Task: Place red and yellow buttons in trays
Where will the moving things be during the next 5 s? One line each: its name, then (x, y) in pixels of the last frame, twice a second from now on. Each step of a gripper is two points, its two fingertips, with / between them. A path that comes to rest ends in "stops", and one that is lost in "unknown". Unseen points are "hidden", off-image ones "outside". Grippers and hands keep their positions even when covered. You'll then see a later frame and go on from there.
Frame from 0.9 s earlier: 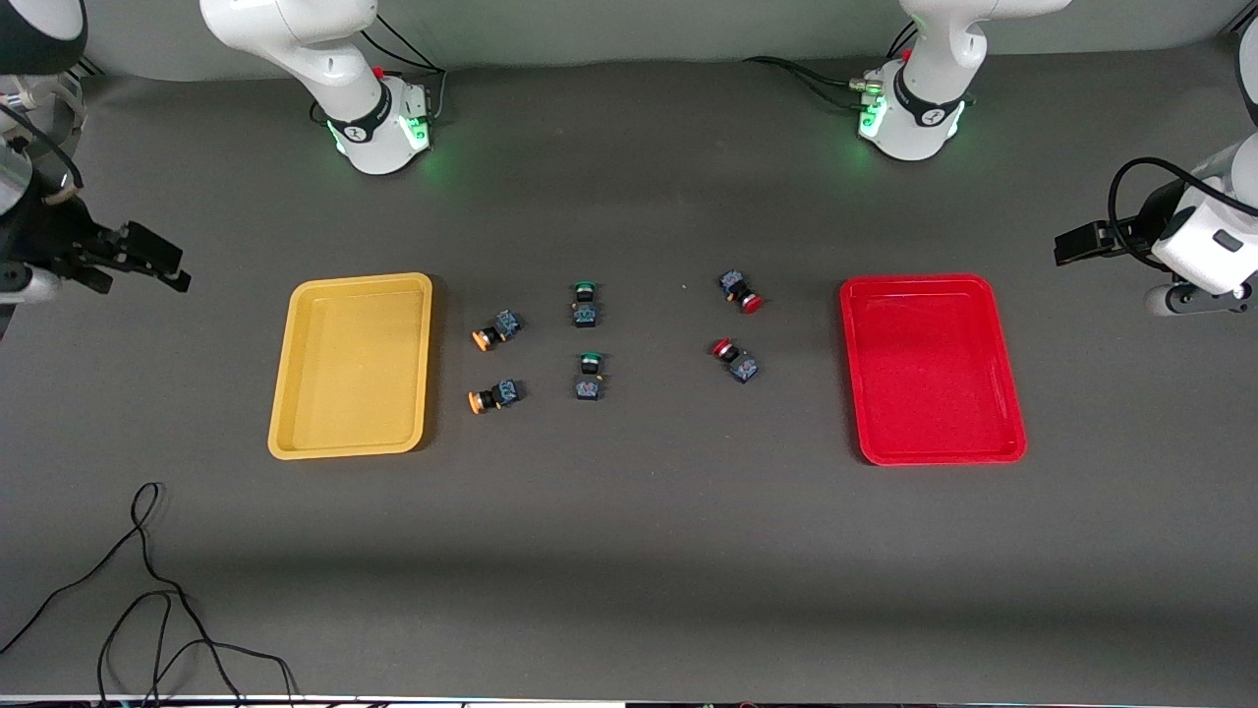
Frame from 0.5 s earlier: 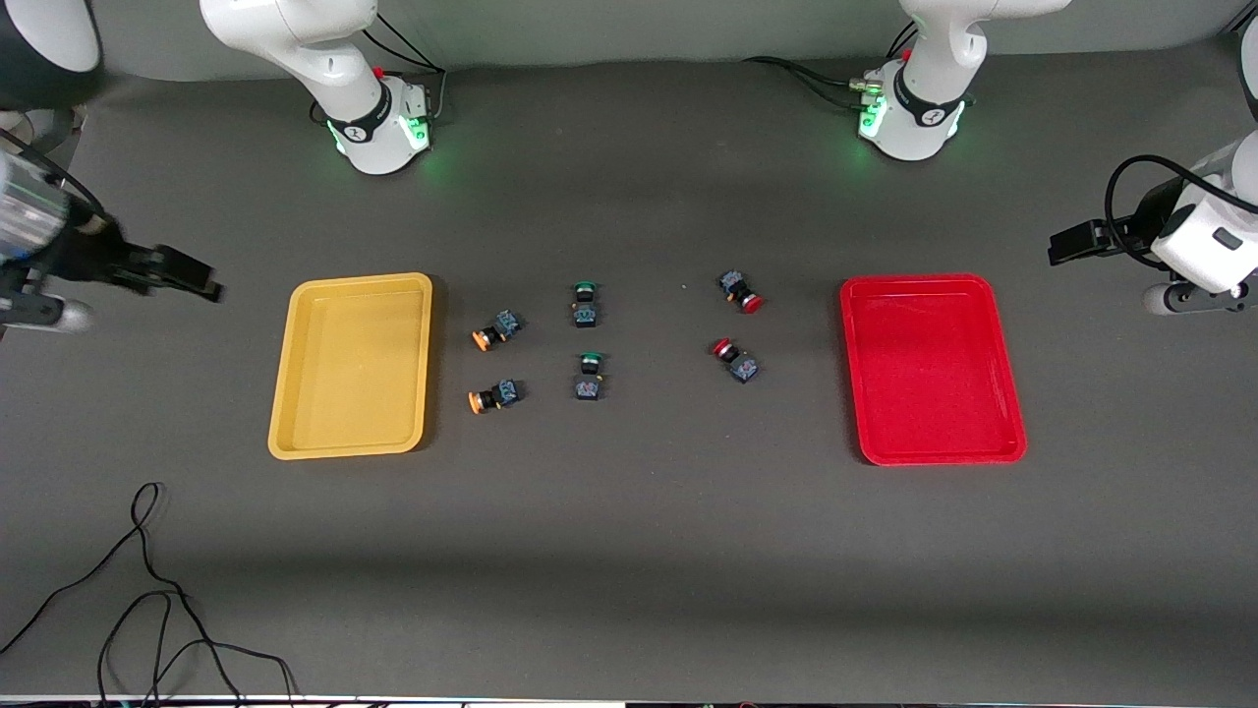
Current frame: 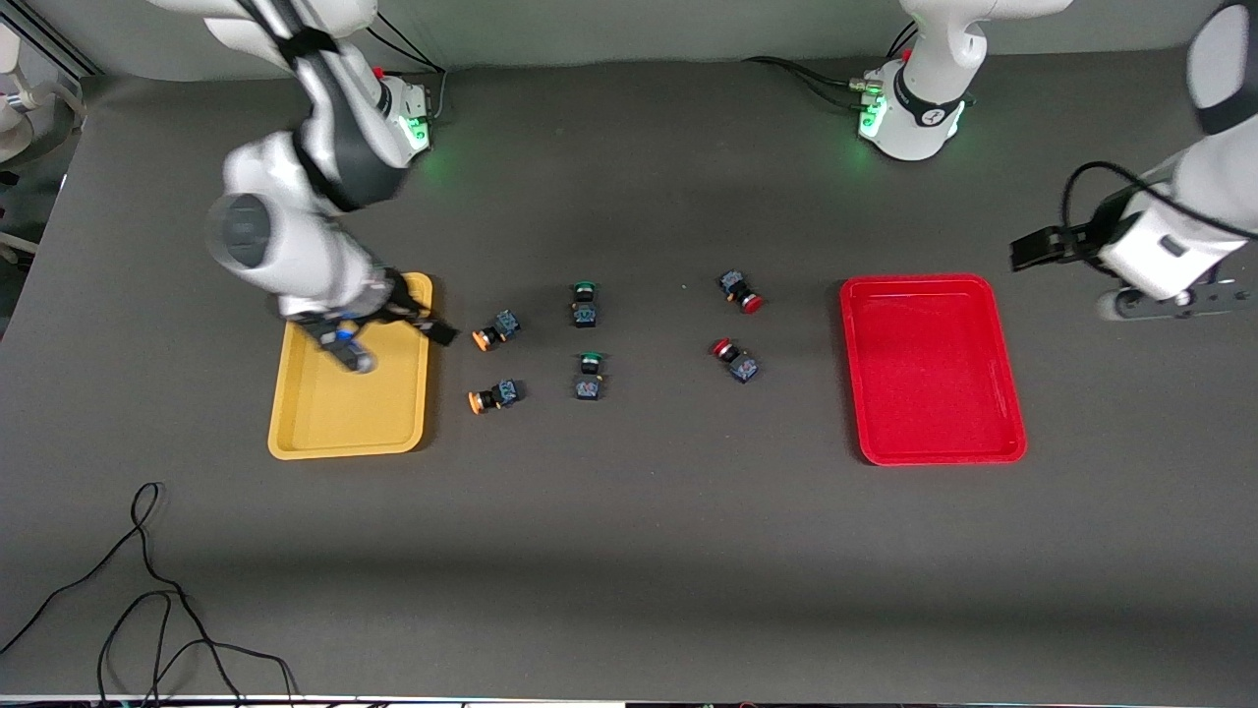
yellow-capped push button: (495, 330) (494, 330) (447, 333) (399, 335) (362, 336) hidden (334, 346) (334, 346) (334, 346) hidden (334, 346)
yellow-capped push button: (493, 395) (493, 395) (493, 395) (493, 395) (493, 395) (493, 395) (493, 395) (493, 395) (493, 395) (486, 392) (387, 373)
red-capped push button: (739, 291) (739, 291) hidden hidden hidden (883, 285) (918, 305) (909, 313) hidden (908, 315) (908, 315)
robot's left gripper: (1017, 264)/(1090, 257) (858, 279)/(921, 266) (735, 300)/(783, 281) (724, 308)/(761, 291) (745, 300)/(760, 292) (910, 307)/(930, 301) (911, 319)/(928, 314) (907, 326)/(940, 315) (839, 337)/(892, 314) (717, 369)/(760, 342) (723, 373)/(746, 357)
robot's right gripper: (411, 303)/(451, 334) (483, 306)/(513, 341) (497, 312)/(520, 339) (467, 315)/(480, 330) (349, 325)/(369, 340) (421, 326)/(453, 359) (467, 364)/(492, 401) (474, 380)/(493, 409) (476, 385)/(490, 407) (475, 392)/(484, 405) (362, 367)/(374, 379)

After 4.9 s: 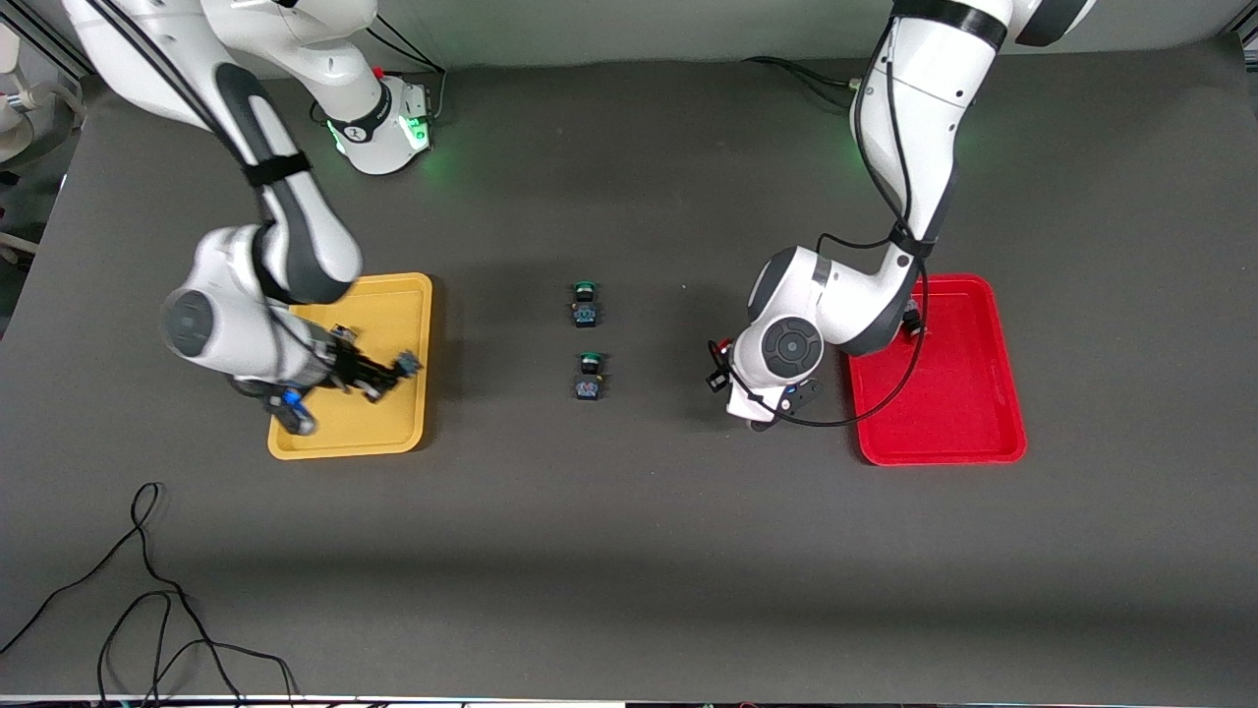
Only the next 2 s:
yellow-capped push button: (395, 372) (354, 376) stops
red-capped push button: (735, 360) (744, 362) (875, 360) (895, 376) (910, 387)
robot's left gripper: (721, 376)/(752, 356) (731, 372)/(750, 360) (868, 365)/(894, 356) (901, 392)/(924, 386) (894, 392)/(940, 380)
robot's right gripper: (385, 373)/(396, 385) (329, 352)/(358, 376) (266, 316)/(308, 339) (165, 253)/(223, 256) (161, 267)/(229, 267)

